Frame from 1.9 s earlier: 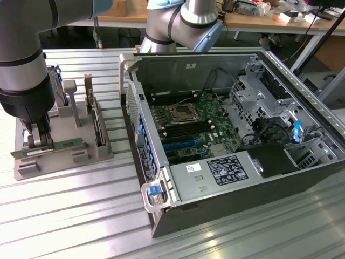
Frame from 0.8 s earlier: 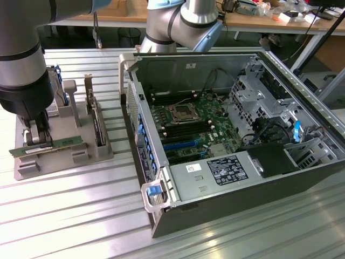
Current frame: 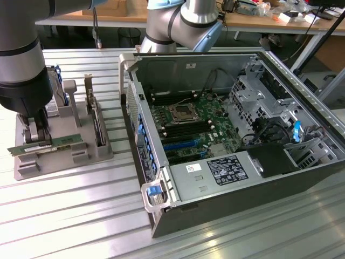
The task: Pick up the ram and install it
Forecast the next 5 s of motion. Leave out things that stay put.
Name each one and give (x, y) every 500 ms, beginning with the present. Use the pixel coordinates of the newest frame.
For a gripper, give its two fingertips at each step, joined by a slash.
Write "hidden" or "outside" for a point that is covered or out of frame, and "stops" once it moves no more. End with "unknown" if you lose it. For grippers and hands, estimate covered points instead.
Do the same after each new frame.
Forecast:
green RAM stick: (45, 145) (45, 144) (44, 143) (44, 142) (43, 141) (42, 140) (41, 139) (41, 138) (40, 137) (40, 136) (39, 134)
gripper: (45, 141)/(45, 142) (45, 139)/(45, 140) (44, 138)/(44, 139) (44, 137)/(44, 138) (43, 136)/(43, 137) (43, 135)/(43, 136) (42, 134)/(42, 135) (42, 133)/(42, 134) (41, 132)/(41, 133) stops

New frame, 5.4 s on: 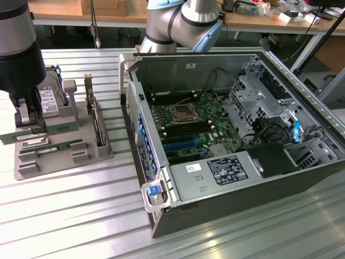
green RAM stick: (38, 133) (38, 132) (37, 131) (36, 129) (35, 128) (34, 126) (34, 124) (33, 123) (32, 121) (31, 120) (31, 118)
gripper: (39, 128)/(40, 129) (39, 127)/(39, 128) (38, 125)/(38, 126) (37, 124)/(37, 125) (37, 122)/(37, 123) (36, 120)/(36, 121) (35, 119)/(35, 120) (34, 117)/(34, 117) (33, 115)/(33, 116) stops

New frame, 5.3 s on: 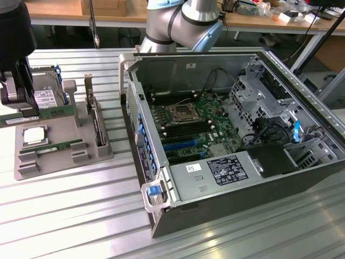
green RAM stick: (30, 117) (29, 116) (29, 115) (28, 113) (28, 112) (27, 111) (27, 110) (26, 109) stops
gripper: (32, 112)/(32, 112) (31, 110)/(31, 111) (30, 109)/(30, 110) (30, 108)/(30, 108) (29, 106)/(29, 107) (28, 105)/(28, 106) (28, 104)/(28, 105) stops

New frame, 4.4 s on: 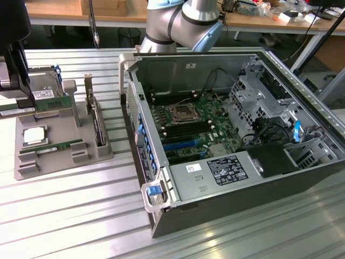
green RAM stick: (25, 108) (25, 108) (24, 107) (24, 106) (23, 105) (23, 103) (21, 100) (20, 97) (19, 95) stops
gripper: (27, 102)/(27, 103) (27, 102)/(27, 103) (27, 101)/(27, 102) (26, 100)/(26, 101) (26, 99)/(26, 100) (25, 98)/(25, 99) (24, 94)/(24, 95) (22, 91)/(22, 92) (21, 89)/(21, 90) (20, 86)/(20, 87) (19, 85)/(19, 86)

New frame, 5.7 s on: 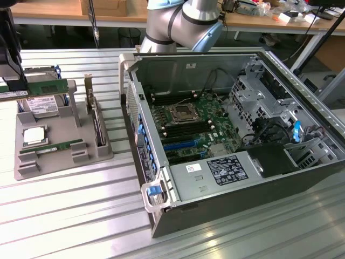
green RAM stick: (18, 92) (22, 91) (27, 91) (31, 91) (35, 90) (38, 90) (42, 90) (46, 90) (50, 89) (53, 89) (56, 89)
gripper: (20, 85)/(20, 86) (23, 85)/(23, 86) (27, 85)/(27, 86) (31, 85)/(31, 86) (35, 85)/(35, 85) (39, 84)/(39, 85) (43, 84)/(43, 85) (47, 84)/(48, 85) (51, 84)/(51, 85) (55, 83)/(55, 84) (59, 83)/(59, 84)

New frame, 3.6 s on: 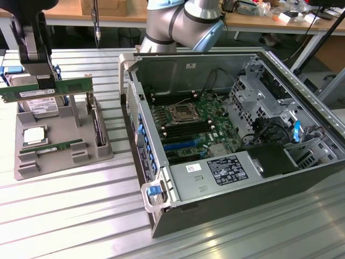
green RAM stick: (47, 90) (50, 89) (54, 89) (57, 89) (60, 89) (63, 89) (66, 89) (69, 89) (74, 88) (79, 88) (84, 88)
gripper: (48, 84)/(48, 85) (52, 84)/(52, 85) (56, 83)/(56, 84) (59, 83)/(59, 84) (62, 83)/(62, 84) (65, 83)/(65, 84) (67, 83)/(68, 84) (70, 83)/(70, 84) (76, 83)/(76, 83) (81, 82)/(81, 83) (86, 82)/(87, 83)

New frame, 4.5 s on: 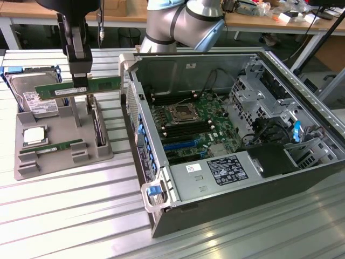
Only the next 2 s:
green RAM stick: (79, 88) (84, 88) (89, 87) (94, 87) (99, 87)
gripper: (81, 82)/(81, 83) (86, 82)/(87, 83) (91, 82)/(91, 83) (94, 82)/(95, 82) (101, 81)/(101, 82)

